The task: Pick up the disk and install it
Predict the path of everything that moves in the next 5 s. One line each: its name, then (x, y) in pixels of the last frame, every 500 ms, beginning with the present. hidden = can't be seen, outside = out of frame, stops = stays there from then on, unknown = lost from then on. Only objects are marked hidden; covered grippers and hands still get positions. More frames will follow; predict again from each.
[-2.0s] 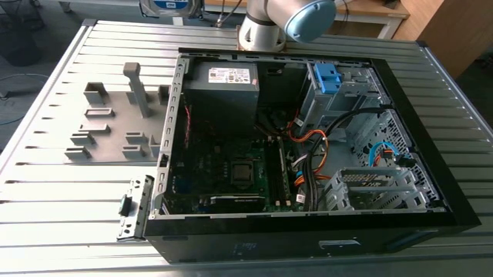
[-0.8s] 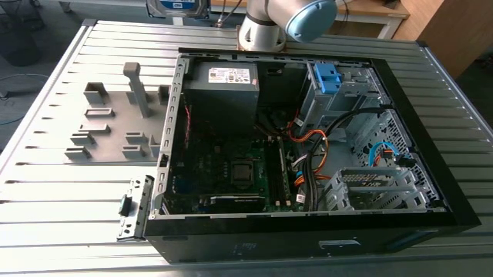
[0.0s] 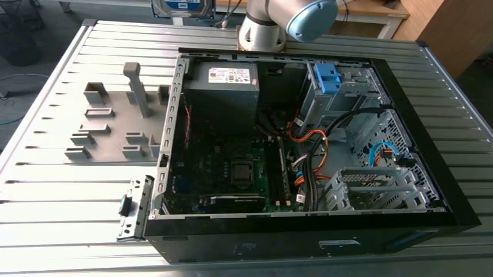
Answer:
hard disk in blue caddy: (183, 5) (186, 6) (190, 6) (194, 6) (199, 7) (204, 7) (209, 8) (214, 8) (219, 9) (225, 9) (232, 10)

